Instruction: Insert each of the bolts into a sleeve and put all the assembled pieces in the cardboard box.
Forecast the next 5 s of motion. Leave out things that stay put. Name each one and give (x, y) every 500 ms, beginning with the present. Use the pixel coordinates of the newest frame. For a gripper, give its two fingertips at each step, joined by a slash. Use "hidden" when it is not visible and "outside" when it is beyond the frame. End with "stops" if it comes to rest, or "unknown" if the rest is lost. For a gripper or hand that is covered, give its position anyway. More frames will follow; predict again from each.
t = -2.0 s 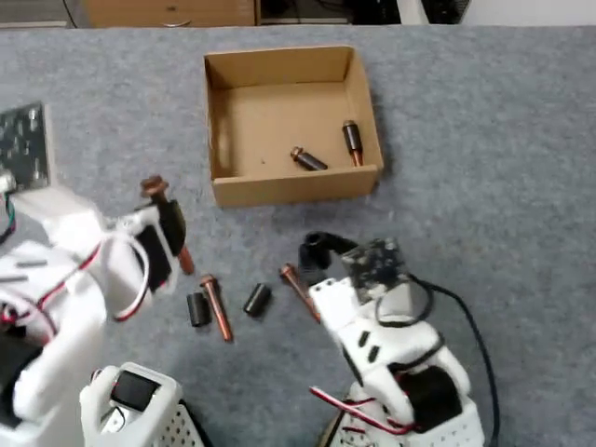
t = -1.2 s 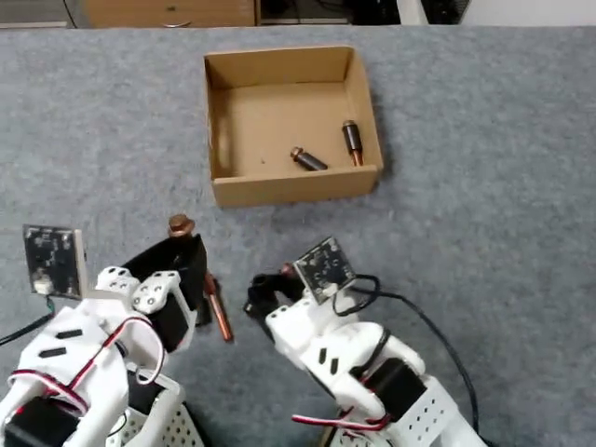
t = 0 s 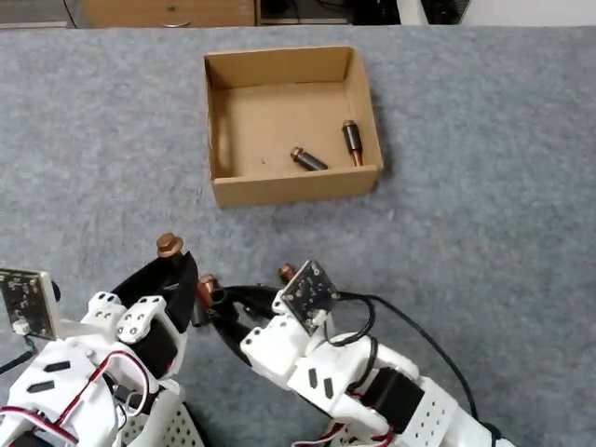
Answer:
copper bolt: (180, 275) (180, 275) (181, 275) (184, 276) (186, 279) (198, 287) (216, 299) (242, 291) (321, 226) (345, 130) (337, 89)
black sleeve: (223, 305) (222, 308) (222, 310) (220, 315) (220, 315) (221, 311) (222, 309) (245, 296) (321, 223) (346, 126) hidden
left gripper: (170, 256)/(189, 252) (170, 256)/(189, 252) (170, 256)/(190, 253) (173, 258)/(193, 256) (174, 261)/(194, 258) (183, 270)/(212, 270) (194, 281)/(242, 286) (189, 266)/(247, 276) (188, 260)/(215, 261) (184, 263)/(196, 264) (182, 265)/(189, 266)
right gripper: (210, 308)/(228, 291) (209, 312)/(227, 295) (209, 315)/(226, 297) (205, 320)/(222, 301) (204, 320)/(221, 300) (208, 318)/(225, 297) (214, 318)/(229, 297) (235, 292)/(251, 275) (310, 214)/(336, 207) (335, 114)/(364, 111) (327, 81)/(352, 78)

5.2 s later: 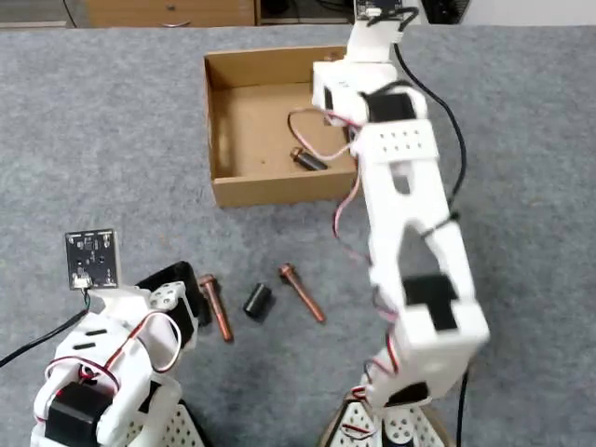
copper bolt: (330, 89) (328, 140) (330, 146) (336, 146) stops
black sleeve: hidden (328, 131) (330, 143) (336, 144) stops
left gripper: (182, 264)/(189, 265) (182, 264)/(189, 265) (182, 264)/(189, 265) (182, 264)/(189, 265) (182, 264)/(189, 265) (174, 263)/(181, 264) (160, 261)/(167, 262) (121, 260)/(130, 261) (92, 265)/(100, 265) (72, 271)/(81, 270) (71, 265)/(80, 264)
right gripper: (319, 86)/(341, 83) (319, 131)/(339, 129) (318, 141)/(343, 138) (326, 123)/(354, 121) (349, 80)/(381, 78) (362, 124)/(391, 125) (359, 167)/(386, 172) (295, 213)/(318, 220) (243, 261)/(265, 268) (237, 287)/(262, 296) (238, 292)/(263, 301)

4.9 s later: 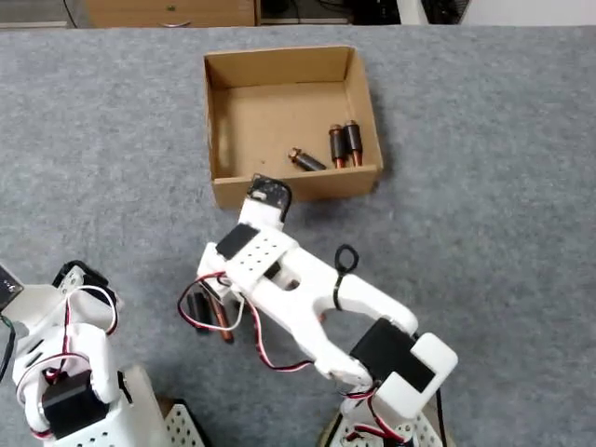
left gripper: (71, 265)/(80, 264) (71, 265)/(80, 264) (71, 265)/(81, 264) (79, 265)/(89, 264) (117, 262)/(127, 262) (163, 251)/(177, 246) (196, 271)/(222, 264) (201, 281)/(232, 272) (201, 287)/(233, 276) (201, 291)/(234, 279) (207, 294)/(240, 282)
right gripper: (237, 291)/(263, 301) (246, 294)/(265, 303) (236, 267)/(256, 275) (247, 222)/(268, 229) (344, 105)/(366, 111) (465, 75)/(487, 81) (500, 90)/(523, 97) (501, 93)/(523, 100) (498, 93)/(520, 99) (494, 94)/(516, 100) (493, 95)/(515, 102)

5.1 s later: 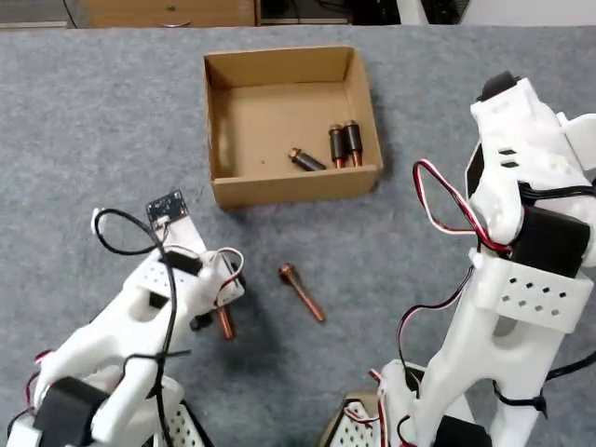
copper bolt: (220, 306) (232, 301) (215, 264) (198, 228) (182, 208) (181, 209) (199, 228) (214, 244) (221, 254) (220, 258) (219, 263)
black sleeve: hidden hidden hidden hidden (377, 183) (311, 248) (267, 283) (252, 295) (245, 299) stops
left gripper: (209, 295)/(241, 282) (219, 289)/(233, 283) (202, 250)/(217, 245) (184, 212)/(201, 206) (169, 189)/(186, 184) (162, 192)/(181, 186) (182, 211)/(201, 206) (195, 226)/(214, 220) (201, 236)/(220, 229) (200, 240)/(219, 234) (200, 246)/(218, 239)
right gripper: (493, 95)/(515, 102) (493, 95)/(515, 102) (453, 116)/(477, 119) (412, 137)/(439, 136) (362, 181)/(389, 174) (296, 249)/(320, 237) (254, 285)/(274, 270) (239, 296)/(259, 280) (232, 301)/(253, 285) stops

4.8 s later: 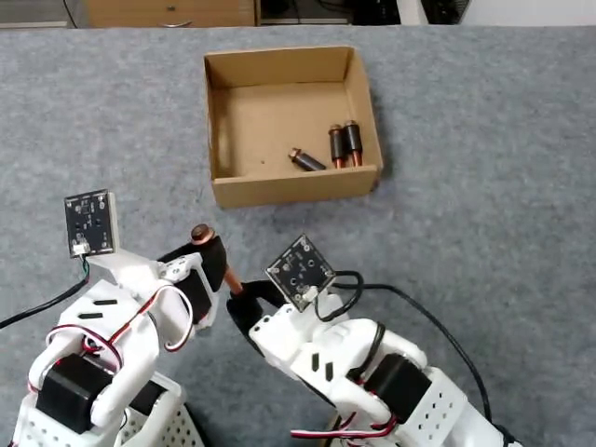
copper bolt: (219, 261) (221, 269) (230, 278) (247, 284) (287, 259) (324, 185) (322, 111) (319, 118) (320, 139) (321, 153) (320, 154)
black sleeve: (244, 301) (243, 300) (245, 299) (254, 295) (288, 258) (324, 181) (322, 106) hidden hidden (320, 151) (319, 153)
left gripper: (200, 243)/(219, 237) (201, 253)/(219, 246) (210, 267)/(240, 265) (218, 275)/(267, 278) (212, 272)/(272, 276) (200, 269)/(243, 271) (189, 272)/(197, 272) (190, 274)/(198, 274) (190, 274)/(198, 274) (190, 274)/(198, 274) (185, 272)/(193, 272)
right gripper: (231, 304)/(251, 287) (230, 302)/(250, 285) (232, 301)/(253, 284) (240, 294)/(261, 276) (274, 252)/(296, 239) (311, 174)/(337, 169) (310, 99)/(335, 95) (308, 114)/(329, 111) (312, 133)/(335, 129) (316, 128)/(342, 124) (312, 113)/(341, 110)

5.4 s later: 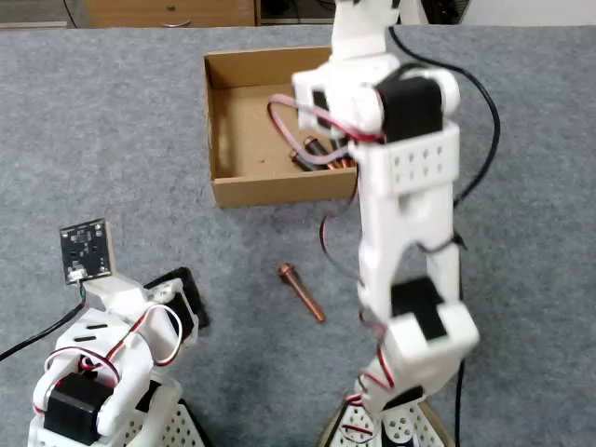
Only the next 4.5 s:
left gripper: (180, 270)/(188, 271) (141, 286)/(150, 286) (82, 294)/(91, 293) (18, 324)/(28, 320) (10, 340)/(20, 336) (7, 345)/(18, 340) (7, 345)/(18, 340) (7, 345)/(18, 340) (7, 345)/(18, 340) (10, 339)/(20, 334)
right gripper: (308, 107)/(338, 104) (237, 218)/(264, 211) (187, 272)/(212, 262) (175, 301)/(201, 290) (177, 314)/(204, 304) (178, 318)/(205, 307) (183, 318)/(208, 307) (184, 316)/(204, 307) (190, 307)/(209, 299) (217, 236)/(239, 230)

